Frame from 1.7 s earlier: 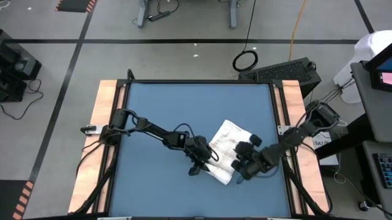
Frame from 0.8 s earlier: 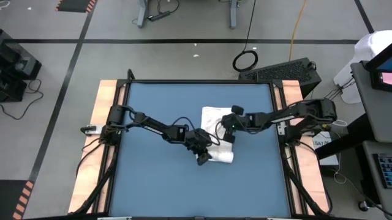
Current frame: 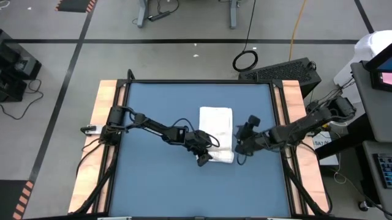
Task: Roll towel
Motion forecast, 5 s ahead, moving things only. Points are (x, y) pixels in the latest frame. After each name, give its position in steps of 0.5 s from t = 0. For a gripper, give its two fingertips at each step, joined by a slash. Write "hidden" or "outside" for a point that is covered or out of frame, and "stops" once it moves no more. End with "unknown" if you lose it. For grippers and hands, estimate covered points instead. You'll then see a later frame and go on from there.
robot's left gripper: (209, 157)/(210, 159) (210, 157)/(210, 160) (210, 157)/(210, 159) (210, 157)/(210, 159) (207, 152)/(208, 159) (205, 155)/(204, 165) (205, 154)/(203, 165) (204, 151)/(203, 163) (203, 152)/(203, 157) stops
robot's right gripper: (233, 133)/(237, 127) (227, 160)/(227, 154) (220, 164)/(222, 151) (222, 160)/(224, 152) (220, 158)/(221, 155) (219, 158)/(220, 155) (218, 157)/(219, 154) (218, 157)/(219, 155) (218, 158)/(219, 153) (222, 162)/(222, 149) (219, 155)/(222, 144)

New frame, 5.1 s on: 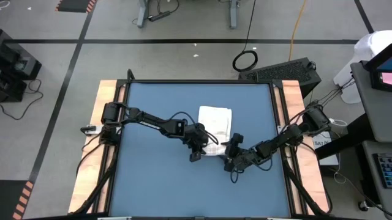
white towel: (214, 131) (213, 131) (211, 134) (209, 135) (209, 135) (209, 136) (208, 137) (207, 137) (208, 137) stops
robot's left gripper: (202, 152)/(202, 155) (202, 145)/(202, 152) (204, 144)/(202, 156) (202, 150)/(200, 163) (202, 144)/(200, 157) (201, 148)/(200, 157) (200, 149)/(198, 162) (196, 150)/(196, 163) (198, 147)/(198, 160) (199, 147)/(198, 158) (199, 151)/(199, 155)
robot's right gripper: (219, 154)/(222, 144) (218, 155)/(221, 147) (215, 159)/(217, 154) (215, 158)/(217, 153) (215, 158)/(217, 154) (215, 158)/(217, 154) (215, 158)/(217, 154) (215, 158)/(217, 154) (215, 158)/(217, 154) (215, 157)/(217, 153) (221, 158)/(222, 149)

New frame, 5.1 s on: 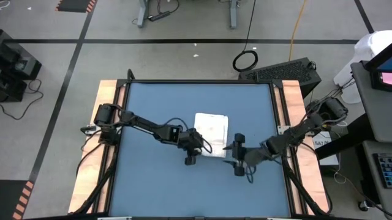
robot's left gripper: (198, 150)/(198, 155) (198, 150)/(198, 155) (199, 150)/(199, 155) (201, 146)/(202, 153) (199, 138)/(200, 149) (199, 144)/(200, 154) (201, 141)/(201, 151) (200, 145)/(200, 151) stops
robot's right gripper: (222, 160)/(222, 149) (218, 157)/(220, 147) (219, 155)/(221, 145) (219, 154)/(221, 146) (219, 153)/(221, 148) (219, 153)/(221, 148) (220, 155)/(221, 148) (220, 159)/(221, 147) (217, 151)/(220, 140) stops

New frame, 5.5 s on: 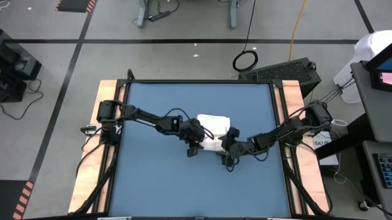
white towel: (213, 134) (213, 133) (213, 133) (211, 138) (211, 139) (212, 140) (212, 141) (212, 141) (212, 141) (210, 142) (210, 143)
robot's left gripper: (201, 145)/(201, 150) (202, 136)/(202, 145) (204, 138)/(203, 148) (204, 141)/(202, 154) (202, 147)/(200, 157) (201, 149)/(200, 155) (201, 148)/(200, 153) (201, 147)/(201, 153) (201, 147)/(201, 153) (203, 140)/(202, 149) (202, 143)/(201, 154)
robot's right gripper: (217, 153)/(220, 139) (218, 152)/(221, 141) (218, 152)/(221, 142) (217, 156)/(219, 147) (215, 158)/(217, 150) (221, 156)/(220, 145) (221, 160)/(221, 148) (219, 157)/(220, 143) (217, 157)/(218, 147) (217, 158)/(218, 153) (217, 159)/(218, 154)

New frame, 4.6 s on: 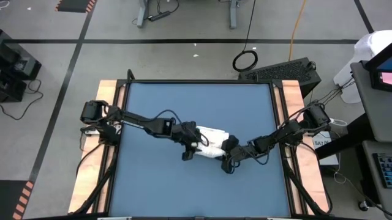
white towel: (210, 142) (209, 143) (210, 143) (210, 143) (211, 143) (213, 143) (213, 144) (213, 145) (210, 147) (205, 150) (200, 154)
robot's left gripper: (203, 141)/(202, 150) (201, 144)/(200, 155) (202, 144)/(201, 154) (202, 141)/(200, 156) (202, 142)/(200, 152) (200, 147)/(200, 152) (200, 149)/(199, 153) (200, 149)/(200, 153) (200, 144)/(200, 150) (197, 144)/(196, 155) (194, 149)/(194, 161)
robot's right gripper: (217, 158)/(218, 153) (217, 159)/(218, 155) (217, 159)/(218, 155) (217, 160)/(219, 155) (217, 160)/(219, 155) (225, 157)/(226, 146) (216, 159)/(218, 147) (215, 156)/(220, 145) (216, 156)/(219, 152) (214, 158)/(216, 154) (210, 164)/(211, 160)

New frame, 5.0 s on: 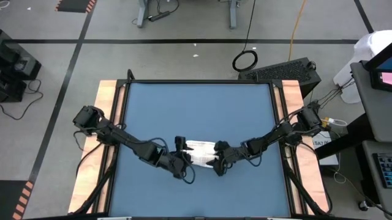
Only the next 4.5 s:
white towel: (200, 154) (200, 153) (200, 153) (199, 153) (200, 154) (201, 154) (202, 157) (205, 161) stops
robot's left gripper: (194, 149)/(194, 161) (194, 155)/(192, 166) (196, 152)/(194, 166) (197, 148)/(195, 161) (195, 148)/(193, 164) (195, 151)/(192, 162) (192, 163)/(191, 168) stops
robot's right gripper: (210, 164)/(211, 160) (209, 164)/(210, 161) (209, 164)/(210, 161) (209, 164)/(211, 161) (209, 164)/(211, 161) (209, 164)/(211, 160) (210, 165)/(211, 157) (212, 173)/(213, 159) (209, 171)/(211, 157) (208, 170)/(210, 159)

